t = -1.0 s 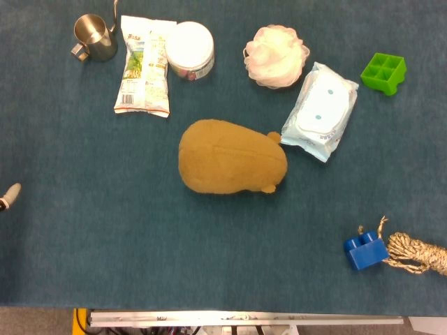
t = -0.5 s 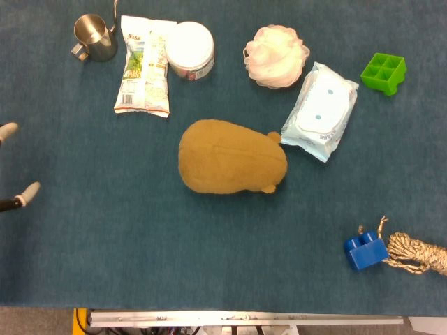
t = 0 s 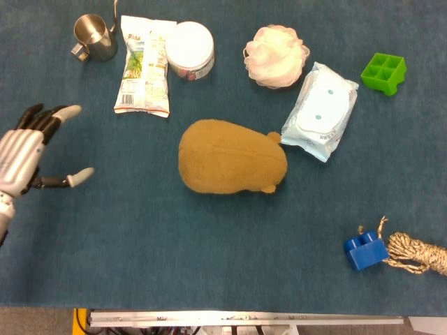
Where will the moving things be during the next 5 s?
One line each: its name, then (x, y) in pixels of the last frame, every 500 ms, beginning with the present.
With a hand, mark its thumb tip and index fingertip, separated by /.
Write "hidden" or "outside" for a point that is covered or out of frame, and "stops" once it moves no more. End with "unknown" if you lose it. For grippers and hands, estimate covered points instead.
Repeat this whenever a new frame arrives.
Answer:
five-fingered robot hand: (92, 170)/(80, 108) (146, 149)/(154, 102) (190, 153)/(204, 110) (216, 163)/(225, 114) (221, 166)/(226, 114) (214, 157)/(217, 103) (226, 169)/(229, 111) (226, 166)/(225, 108) (223, 160)/(221, 101) (233, 168)/(231, 107) (234, 168)/(230, 111)

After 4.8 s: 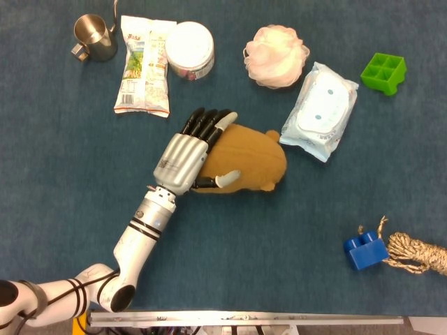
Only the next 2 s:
five-fingered robot hand: (239, 173)/(236, 114) (228, 161)/(221, 105) (213, 151)/(205, 91) (162, 135)/(143, 70) (81, 144)/(63, 83)

